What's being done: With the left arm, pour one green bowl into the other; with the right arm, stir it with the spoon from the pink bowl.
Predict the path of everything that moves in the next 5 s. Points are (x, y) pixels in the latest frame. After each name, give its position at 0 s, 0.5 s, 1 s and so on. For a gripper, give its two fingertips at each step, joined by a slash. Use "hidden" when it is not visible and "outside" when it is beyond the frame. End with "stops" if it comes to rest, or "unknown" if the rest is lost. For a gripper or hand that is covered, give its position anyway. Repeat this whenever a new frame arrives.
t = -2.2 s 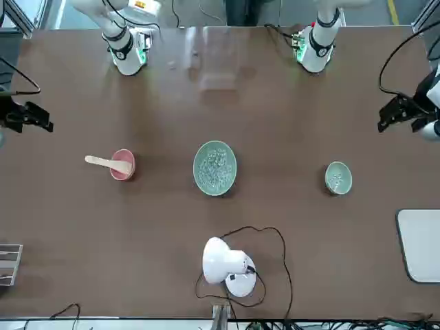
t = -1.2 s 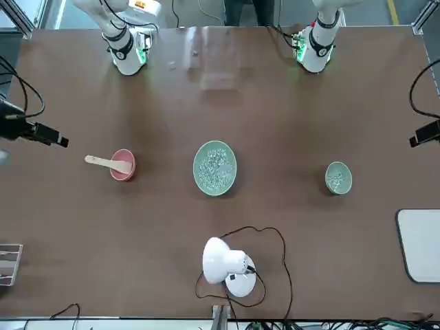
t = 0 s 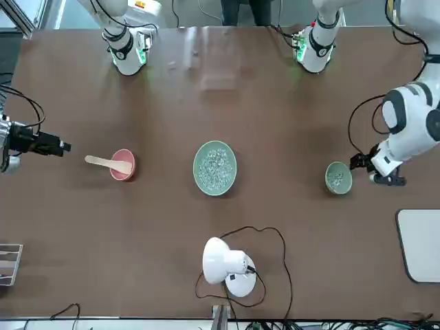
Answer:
small green bowl: (338, 178) (340, 179) (341, 179) (342, 180) (338, 179) (334, 178) (304, 180) (273, 175) (258, 176) (247, 180) (241, 178)
left gripper: (70, 151)/(71, 145) (78, 155)/(79, 149) (85, 160)/(86, 153) (93, 164)/(94, 157) (93, 163)/(95, 156) (94, 161)/(95, 156) (95, 160)/(96, 155) (94, 159)/(95, 154) (94, 160)/(95, 155) stops
right gripper: (350, 162)/(351, 169) (350, 166)/(351, 173) (350, 171)/(352, 178) (350, 175)/(353, 182) (346, 172)/(350, 179) (342, 168)/(346, 175) (308, 168)/(313, 174) (272, 165)/(279, 168) (259, 164)/(265, 166) (251, 164)/(256, 165) (243, 161)/(249, 161)

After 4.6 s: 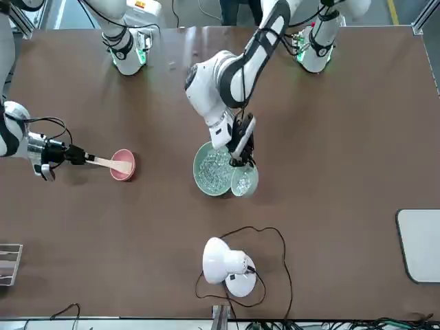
small green bowl: (245, 181) (239, 177) (234, 173) (232, 164) (229, 157) (231, 156) (234, 156) (244, 161) (256, 168) (279, 171) (306, 172)
flat wooden spoon: (109, 164) (109, 164) (109, 164) (105, 163) (96, 155) (92, 150) (90, 147) (102, 147) (117, 148) (148, 147) (182, 145)
left gripper: (94, 162)/(96, 157) (94, 162)/(95, 157) (94, 162)/(95, 158) (89, 162)/(90, 158) (76, 154)/(78, 149) (73, 149)/(74, 143) (72, 145)/(73, 138) (86, 144)/(88, 138) (104, 144)/(107, 139) (138, 141)/(141, 137) (175, 138)/(178, 135)
right gripper: (249, 164)/(254, 165) (242, 161)/(247, 160) (235, 157)/(240, 156) (231, 149)/(236, 146) (228, 143)/(234, 139) (229, 141)/(235, 138) (232, 141)/(237, 138) (243, 146)/(249, 144) (255, 153)/(262, 152) (278, 158)/(285, 160) (304, 163)/(309, 166)

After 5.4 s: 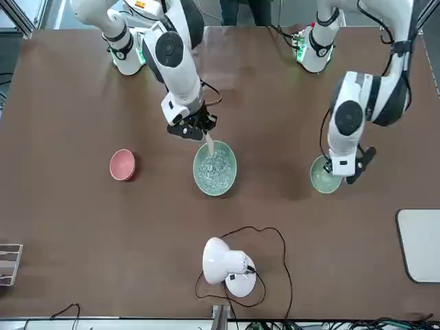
flat wooden spoon: (209, 143) (209, 151) (212, 153) (217, 155) (218, 163) (213, 167) (212, 163) (215, 161) (213, 168) (208, 170) (208, 164)
left gripper: (205, 135)/(208, 133) (205, 143)/(209, 142) (209, 145)/(213, 144) (214, 147)/(218, 146) (215, 154)/(219, 153) (211, 159)/(215, 157) (210, 155)/(214, 154) (213, 153)/(217, 152) (210, 160)/(214, 158) (204, 163)/(208, 161) (204, 157)/(209, 155)
right gripper: (324, 166)/(329, 172) (337, 165)/(341, 170) (334, 170)/(338, 175) (330, 174)/(334, 179) (331, 176)/(335, 181) (342, 170)/(345, 177) (360, 152)/(363, 160) (378, 136)/(380, 143) (378, 130)/(380, 138) stops

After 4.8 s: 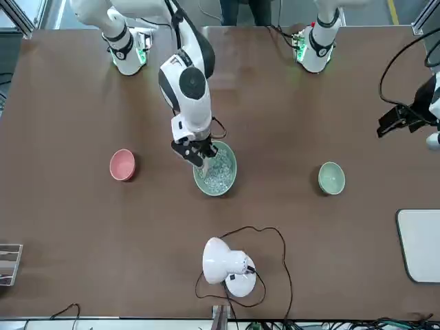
flat wooden spoon: (206, 166) (211, 162) (188, 161) (148, 164) (124, 163) (115, 161) (108, 157) (104, 155) (107, 156) (109, 157) (110, 158)
left gripper: (203, 158)/(207, 157) (207, 155)/(211, 153) (182, 154)/(186, 151) (137, 160)/(141, 154) (110, 161)/(112, 155) (99, 157)/(101, 152) (91, 154)/(93, 149) (87, 151)/(89, 146) (90, 151)/(91, 146) (93, 153)/(94, 148) (94, 155)/(96, 150)
right gripper: (377, 130)/(379, 138) (375, 131)/(377, 139) (375, 133)/(378, 140) (376, 133)/(379, 141) (378, 135)/(380, 142) (376, 135)/(379, 142) (376, 135)/(378, 142) (377, 135)/(379, 142) (391, 136)/(394, 144) (388, 136)/(391, 144) (386, 136)/(388, 143)

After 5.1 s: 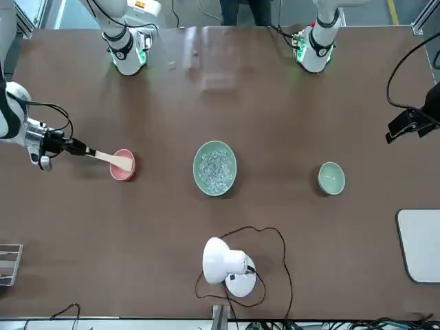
left gripper: (94, 155)/(96, 151) (96, 157)/(98, 152) (96, 158)/(98, 153) (95, 160)/(96, 155) (92, 163)/(93, 157) (87, 165)/(90, 158) (83, 167)/(86, 159) (73, 162)/(75, 155) (63, 157)/(65, 150) (57, 152)/(58, 145) (54, 146)/(55, 139)

